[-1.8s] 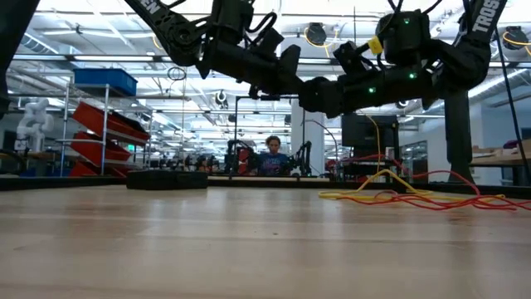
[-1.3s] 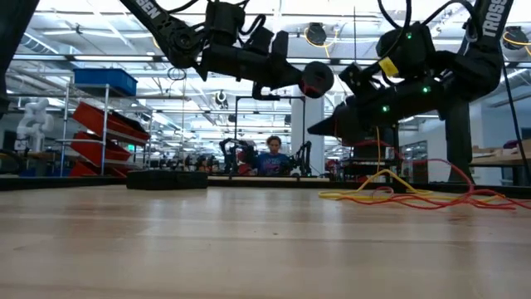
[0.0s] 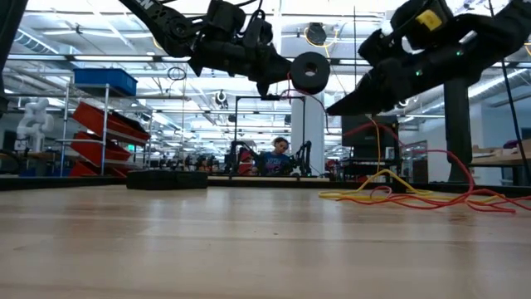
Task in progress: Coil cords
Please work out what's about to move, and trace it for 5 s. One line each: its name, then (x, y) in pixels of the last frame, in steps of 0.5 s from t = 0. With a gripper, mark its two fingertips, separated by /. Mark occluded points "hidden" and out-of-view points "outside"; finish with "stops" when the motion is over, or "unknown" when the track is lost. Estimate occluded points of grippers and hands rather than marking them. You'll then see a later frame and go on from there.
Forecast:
black spool: (309, 73) (309, 74) (309, 75) (309, 75) (293, 89) (285, 115) (280, 137) (282, 129) (275, 136) (270, 140) (265, 145)
robot's left gripper: (304, 72)/(304, 72) (303, 73)/(303, 73) (304, 73)/(304, 73) (304, 73)/(304, 73) (293, 80)/(293, 80) (269, 124)/(269, 124) (280, 127)/(280, 127) (279, 120)/(279, 120) (274, 125)/(274, 125) (287, 109)/(287, 109) (266, 132)/(266, 132)
robot's right gripper: (329, 111)/(329, 112) (334, 106)/(331, 111) (320, 118)/(318, 122) (320, 122)/(320, 122) (331, 150)/(331, 150) (332, 127)/(332, 127) (336, 122)/(336, 122) (345, 137)/(345, 137) (345, 138)/(345, 138) (353, 148)/(353, 148) (344, 136)/(344, 136)

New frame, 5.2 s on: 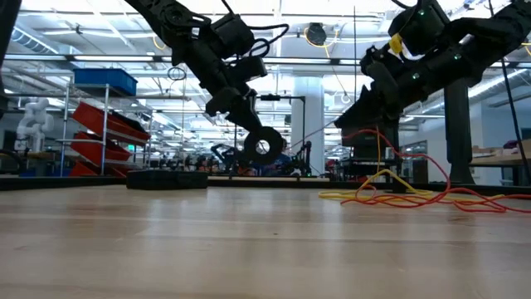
black spool: (263, 146) (282, 155) (302, 138) (309, 129) (311, 134) (311, 143) (305, 155) (302, 157) (311, 145) (319, 133) (315, 128)
red cord: (417, 184) (412, 181) (403, 179) (397, 179) (395, 180) (393, 181) (392, 180) (391, 179) (393, 181) stops
robot's left gripper: (263, 136)/(263, 136) (278, 149)/(278, 149) (299, 129)/(299, 129) (305, 113)/(305, 113) (305, 121)/(305, 121) (301, 139)/(301, 139) (297, 149)/(297, 149) (297, 153)/(297, 153) (311, 134)/(311, 134) (315, 123)/(315, 123) (321, 106)/(321, 106)
robot's right gripper: (337, 124)/(337, 124) (328, 105)/(328, 105) (319, 90)/(319, 90) (296, 104)/(296, 104) (295, 107)/(295, 107) (296, 112)/(296, 112) (295, 108)/(295, 108) (287, 94)/(287, 94) (285, 93)/(285, 93) (299, 113)/(299, 113) (305, 123)/(305, 123)

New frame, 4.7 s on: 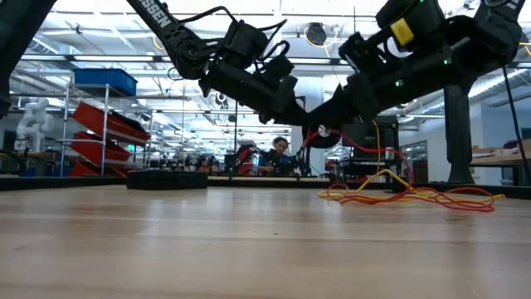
black spool: (323, 129) (309, 127) (296, 125) (293, 133) (308, 131) (303, 130) (305, 127) (305, 127) (306, 127) (280, 145) (273, 154)
red cord: (396, 184) (396, 185) (396, 185) (396, 185) (396, 194) (395, 193) (394, 192) (394, 192) (394, 193) (386, 189) (371, 179)
robot's left gripper: (314, 123)/(314, 123) (324, 98)/(324, 98) (294, 103)/(294, 103) (288, 130)/(288, 130) (302, 123)/(302, 123) (298, 117)/(298, 117) (301, 115)/(301, 115) (302, 114)/(302, 114) (302, 115)/(302, 115) (280, 132)/(280, 132) (272, 140)/(272, 140)
robot's right gripper: (304, 121)/(304, 121) (308, 127)/(308, 127) (318, 146)/(318, 146) (322, 124)/(322, 124) (323, 108)/(323, 108) (335, 129)/(337, 131) (341, 169)/(342, 169) (337, 175)/(337, 175) (339, 177)/(339, 177) (324, 153)/(324, 153) (319, 99)/(319, 99)

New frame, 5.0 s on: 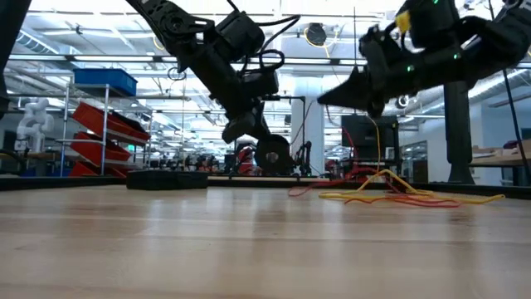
black spool: (273, 154) (294, 134) (314, 114) (324, 108) (325, 106) (328, 98) (328, 91) (325, 88) (327, 77) (330, 68) (331, 72)
red cord: (371, 179) (368, 180) (366, 180) (364, 179) (364, 177) (365, 178) (367, 179) (376, 172) (383, 166) stops
robot's left gripper: (272, 140)/(272, 140) (296, 131)/(296, 131) (316, 102)/(316, 102) (315, 100)/(315, 100) (318, 108)/(318, 108) (322, 92)/(322, 92) (319, 86)/(319, 86) (315, 85)/(315, 85) (317, 71)/(317, 71) (320, 64)/(320, 64) (321, 66)/(321, 66)
robot's right gripper: (319, 99)/(319, 99) (303, 85)/(303, 85) (305, 108)/(305, 108) (303, 95)/(303, 95) (303, 100)/(303, 100) (303, 105)/(303, 105) (306, 116)/(308, 115) (315, 90)/(317, 89) (343, 79)/(347, 78) (352, 63)/(357, 61) (351, 56)/(353, 56)

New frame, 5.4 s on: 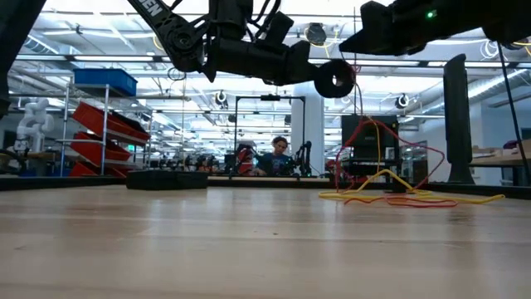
black spool: (334, 79) (334, 92) (334, 102) (338, 90) (341, 85) (340, 89) (338, 99) (333, 116) (331, 119) (331, 113) (331, 110)
red cord: (381, 158) (373, 159) (368, 161) (372, 172) (374, 169) (374, 169) (374, 172) (374, 177) (373, 179) stops
robot's left gripper: (325, 73)/(325, 73) (325, 87)/(325, 87) (326, 92)/(326, 92) (328, 82)/(328, 82) (332, 78)/(332, 78) (332, 80)/(332, 80) (330, 85)/(330, 85) (324, 108)/(324, 108) (325, 117)/(325, 117) (322, 113)/(322, 113) (324, 97)/(324, 97)
robot's right gripper: (342, 48)/(342, 48) (312, 35)/(312, 35) (300, 66)/(300, 66) (319, 81)/(319, 81) (313, 71)/(313, 71) (304, 95)/(304, 95) (300, 95)/(300, 95) (302, 99)/(302, 99) (299, 116)/(299, 116) (315, 111)/(320, 102) (322, 103)/(331, 94)

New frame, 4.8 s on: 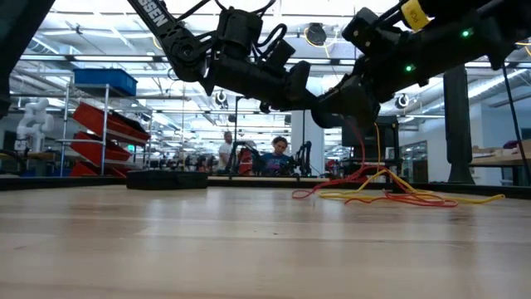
black spool: (331, 110) (332, 111) (333, 113) (334, 110) (335, 100) (337, 87) (340, 78) (345, 75) (348, 73) (352, 67) (355, 59)
robot's left gripper: (323, 104)/(323, 104) (323, 98)/(323, 98) (326, 103)/(326, 103) (327, 103)/(327, 103) (328, 92)/(328, 92) (328, 74)/(328, 74) (331, 71)/(331, 71) (336, 67)/(336, 67) (337, 69)/(337, 69) (341, 65)/(341, 65) (344, 54)/(344, 54)
robot's right gripper: (320, 106)/(328, 96) (338, 100)/(346, 91) (357, 77)/(362, 74) (339, 72)/(339, 72) (332, 84)/(332, 84) (330, 71)/(333, 70) (364, 80)/(369, 77) (370, 95)/(374, 91) (384, 113)/(388, 111) (382, 126)/(384, 127) (375, 123)/(377, 125)

